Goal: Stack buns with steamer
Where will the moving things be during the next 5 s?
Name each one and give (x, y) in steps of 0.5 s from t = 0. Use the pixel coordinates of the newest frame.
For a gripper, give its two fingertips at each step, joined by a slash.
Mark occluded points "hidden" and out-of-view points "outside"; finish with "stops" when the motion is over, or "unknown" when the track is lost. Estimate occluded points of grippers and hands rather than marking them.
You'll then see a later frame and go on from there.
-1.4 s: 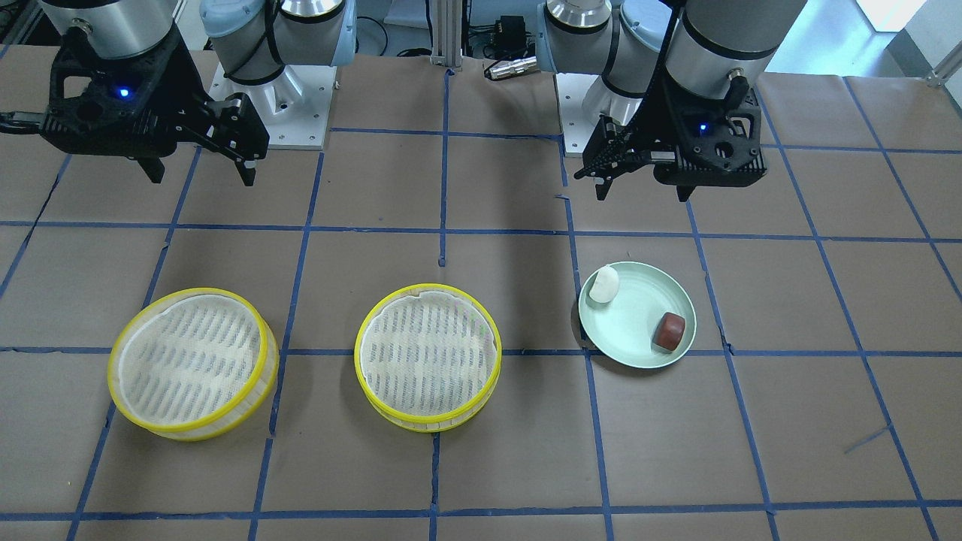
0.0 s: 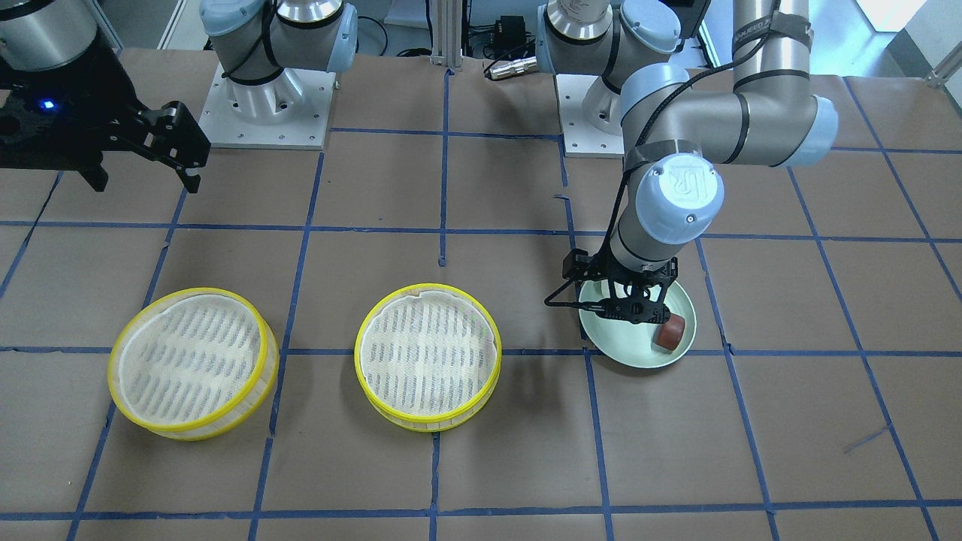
brown bun: (669, 331) (668, 329) (668, 327) (667, 326) (667, 326) (667, 326) (667, 326) (667, 326) (666, 325) (664, 324) (651, 322)
yellow-rimmed steamer basket: (194, 362) (194, 362) (194, 362) (194, 362) (195, 362) (195, 362) (213, 366) (233, 369) (289, 367) (370, 359) (428, 352)
robot's left gripper: (634, 287)/(581, 282) (628, 286)/(580, 282) (606, 287)/(598, 286) (585, 296)/(583, 297) (484, 304)/(483, 305) (454, 311)/(437, 329) (532, 323)/(490, 344) (663, 331)/(607, 330) (681, 327)/(629, 311) (685, 330)/(643, 315) (675, 326)/(655, 319)
robot's right gripper: (163, 192)/(78, 191) (84, 233)/(4, 235) (103, 306)/(33, 307) (136, 346)/(75, 348) (149, 352)/(92, 354) (135, 355)/(119, 355) (110, 358)/(104, 359) (134, 362)/(128, 362) (274, 353)/(268, 352) (346, 341)/(341, 339) (360, 334)/(355, 333)

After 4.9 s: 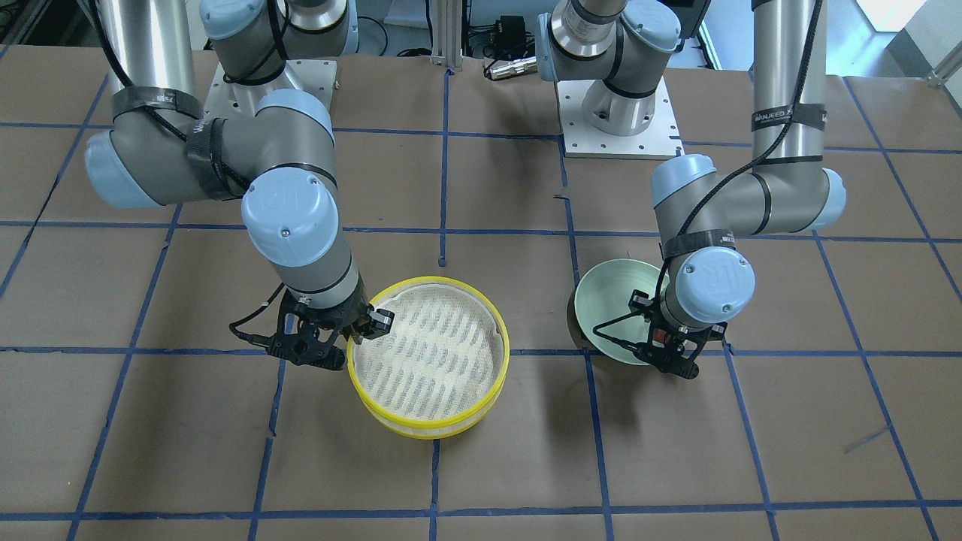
brown bun: (663, 323) (622, 319) (580, 314) (524, 319) (476, 324) (450, 327) (424, 330) (406, 332) (399, 332) stops
robot's left gripper: (680, 328)/(650, 317) (667, 325)/(662, 323) (592, 320)/(588, 320) (517, 323)/(515, 326) (476, 315)/(474, 320) (459, 287)/(440, 322) (466, 285)/(440, 330) (499, 299)/(466, 340) (601, 304)/(544, 317) (660, 213)/(589, 213) (652, 190)/(580, 187)
robot's right gripper: (359, 335)/(354, 334) (356, 332)/(351, 331) (353, 324)/(348, 322) (357, 322)/(351, 321) (362, 325)/(329, 318) (289, 282)/(221, 273) (246, 192)/(167, 186) (247, 156)/(166, 151) (255, 162)/(174, 159) (251, 170)/(169, 166) (252, 170)/(170, 166)

